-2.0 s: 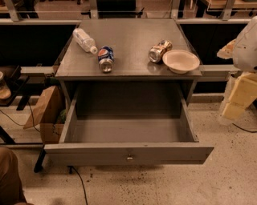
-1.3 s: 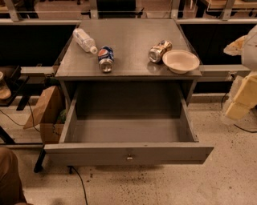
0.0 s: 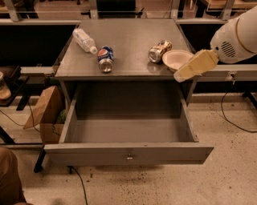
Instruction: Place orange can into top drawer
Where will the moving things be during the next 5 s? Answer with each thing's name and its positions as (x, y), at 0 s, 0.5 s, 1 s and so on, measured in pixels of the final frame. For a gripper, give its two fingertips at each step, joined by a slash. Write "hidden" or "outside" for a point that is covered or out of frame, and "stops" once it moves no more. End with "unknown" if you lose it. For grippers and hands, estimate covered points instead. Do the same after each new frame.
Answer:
robot gripper: (177, 78)/(213, 42) (176, 75)/(213, 40) (168, 66)/(204, 35) (159, 59)/(192, 34) (158, 57)/(188, 35) (157, 56)/(183, 35) (155, 52)/(179, 30) (154, 52)/(178, 32) (153, 53)/(177, 34) (149, 55)/(173, 37) (145, 57)/(169, 40)

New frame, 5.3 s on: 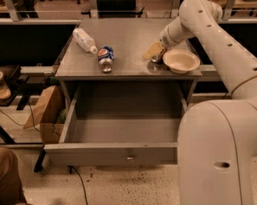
orange can: (160, 51) (158, 51) (158, 49) (161, 44) (169, 34) (172, 34) (171, 41) (169, 51) (168, 60) (168, 69) (161, 94)
robot gripper: (143, 59)/(166, 42) (141, 60)/(163, 45) (143, 58)/(161, 44) (147, 53)/(161, 39) (155, 44)/(169, 26) (161, 51)/(173, 20) (163, 60)/(169, 24) (162, 70)/(165, 32) (161, 79)/(164, 42) (160, 89)/(164, 52) (152, 113)/(158, 78)

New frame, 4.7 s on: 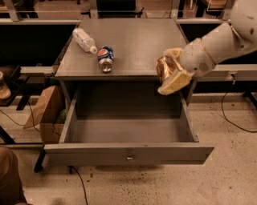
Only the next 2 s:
orange can: (167, 72) (158, 99) (150, 111) (142, 114) (134, 117)
robot gripper: (160, 92)/(164, 55) (148, 116)/(155, 84) (137, 126)/(147, 100) (128, 127)/(141, 104) (119, 127)/(134, 109)

